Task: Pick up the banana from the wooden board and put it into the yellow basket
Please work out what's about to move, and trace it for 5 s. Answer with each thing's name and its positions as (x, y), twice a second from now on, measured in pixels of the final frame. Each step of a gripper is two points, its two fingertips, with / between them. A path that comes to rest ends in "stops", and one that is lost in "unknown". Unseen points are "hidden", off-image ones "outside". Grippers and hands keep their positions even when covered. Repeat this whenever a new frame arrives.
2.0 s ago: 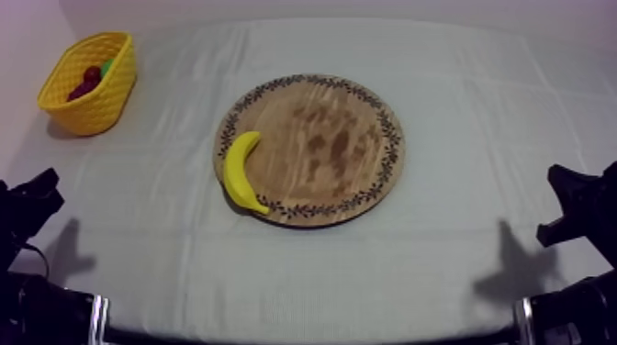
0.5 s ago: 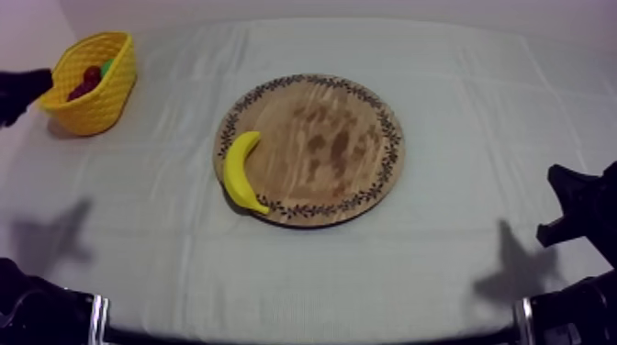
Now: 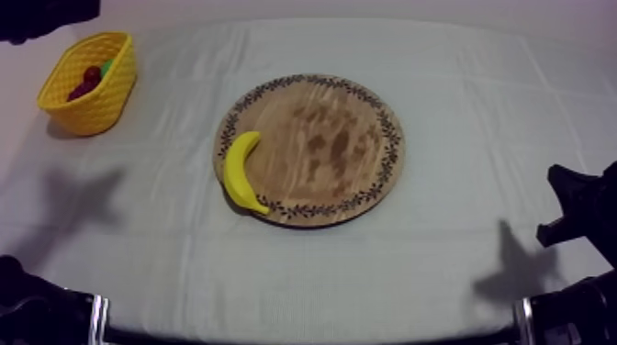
yellow banana: (238, 173) (238, 173) (238, 173) (238, 173) (238, 173) (238, 173) (238, 173) (238, 169) (239, 157) (239, 146) (173, 92)
robot's left gripper: (91, 10)/(91, 10) (161, 30)/(161, 30) (182, 56)/(184, 55) (161, 92)/(221, 76) (162, 113)/(232, 97) (181, 142)/(248, 134) (190, 162)/(250, 160) (205, 171)/(251, 172) (219, 168)/(242, 169) (218, 136)/(241, 136) (155, 68)/(177, 66)

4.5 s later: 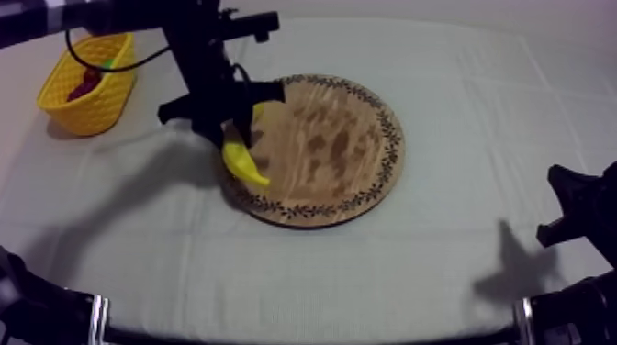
yellow banana: (239, 146) (173, 92) (106, 39) (94, 47) (83, 56) (79, 68) (80, 77) hidden hidden hidden hidden
robot's left gripper: (218, 136)/(241, 136) (155, 68)/(177, 66) (92, 39)/(110, 36) (64, 43)/(79, 40) (65, 52)/(79, 50) (57, 63)/(83, 59) (26, 58)/(60, 49) (11, 44)/(31, 37) (15, 76)/(16, 76) (37, 149)/(38, 149) (47, 173)/(47, 172)

